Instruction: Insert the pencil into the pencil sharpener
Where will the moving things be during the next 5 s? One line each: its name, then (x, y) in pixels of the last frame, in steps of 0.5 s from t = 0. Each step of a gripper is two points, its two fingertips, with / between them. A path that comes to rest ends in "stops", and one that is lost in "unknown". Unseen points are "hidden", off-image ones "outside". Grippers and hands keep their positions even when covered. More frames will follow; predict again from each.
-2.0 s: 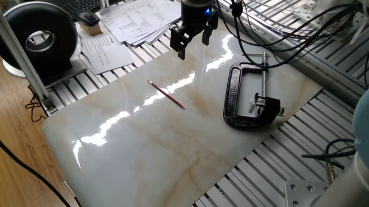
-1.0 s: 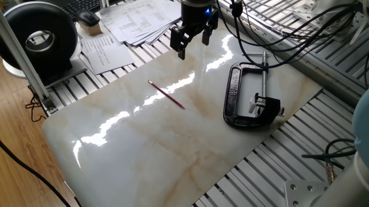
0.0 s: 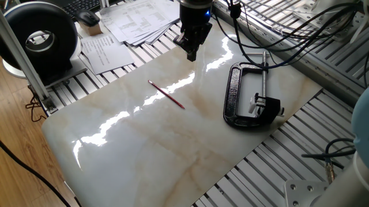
gripper: (188, 61)/(192, 59) (180, 64)/(185, 60) (176, 65)/(182, 59) (163, 72)/(170, 66) (157, 75)/(163, 70) (150, 80)/(155, 76) (154, 83)/(160, 78) (157, 86)/(163, 81) (158, 89)/(163, 85) (160, 91)/(166, 86) (159, 93)/(165, 89)

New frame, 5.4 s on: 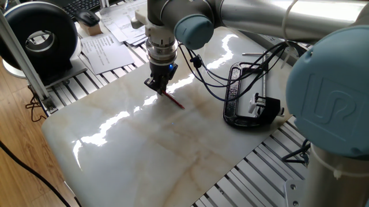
red pencil: (167, 94) (167, 94) (167, 94) (167, 94) (167, 90) (165, 82) (171, 80) (173, 85) (175, 89) (183, 97) (189, 101)
gripper: (158, 93)/(162, 90) (157, 92)/(162, 89) (158, 92)/(162, 89) (159, 91)/(161, 90) (159, 87)/(160, 87) (155, 79)/(155, 79) (163, 78)/(163, 78) (163, 82)/(163, 82) (167, 89)/(167, 89) (172, 95)/(172, 95) (181, 101)/(181, 101)

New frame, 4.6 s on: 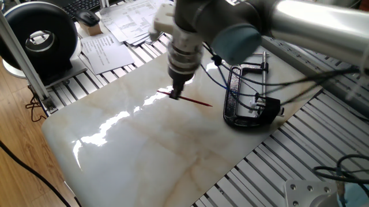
red pencil: (184, 98) (190, 102) (198, 104) (206, 102) (211, 100) (213, 98) (216, 100) (218, 101) stops
gripper: (175, 97)/(175, 97) (182, 102)/(182, 101) (193, 104)/(194, 103) (200, 103)/(200, 103) (204, 100)/(204, 100) (205, 99)/(205, 98) (207, 101)/(207, 100) (210, 103)/(210, 102) stops

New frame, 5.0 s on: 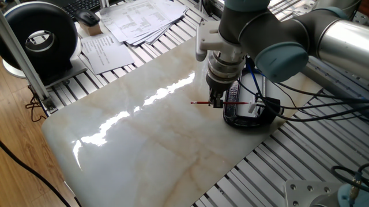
red pencil: (220, 103) (220, 103) (221, 103) (222, 103) (223, 102) (224, 102) (225, 102) stops

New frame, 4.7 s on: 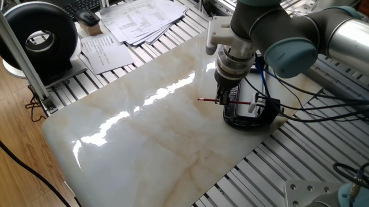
red pencil: (227, 101) (228, 102) (229, 102) (231, 102) (233, 102) (235, 103) stops
gripper: (218, 102)/(218, 101) (219, 102)/(219, 102) (220, 102)/(220, 102) (221, 103)/(221, 102) (224, 103)/(224, 103) (226, 103)/(226, 103) (228, 103)/(228, 103) (227, 101)/(227, 101) (228, 100)/(228, 100) (229, 101)/(229, 100) (229, 106)/(229, 98)

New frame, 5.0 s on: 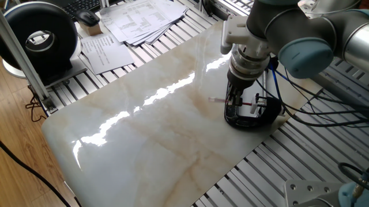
gripper: (229, 107)/(229, 97) (231, 106)/(231, 96) (224, 95)/(224, 95) (217, 96)/(217, 96) (206, 99)/(206, 99) (202, 101)/(202, 100) (195, 104)/(195, 104) stops

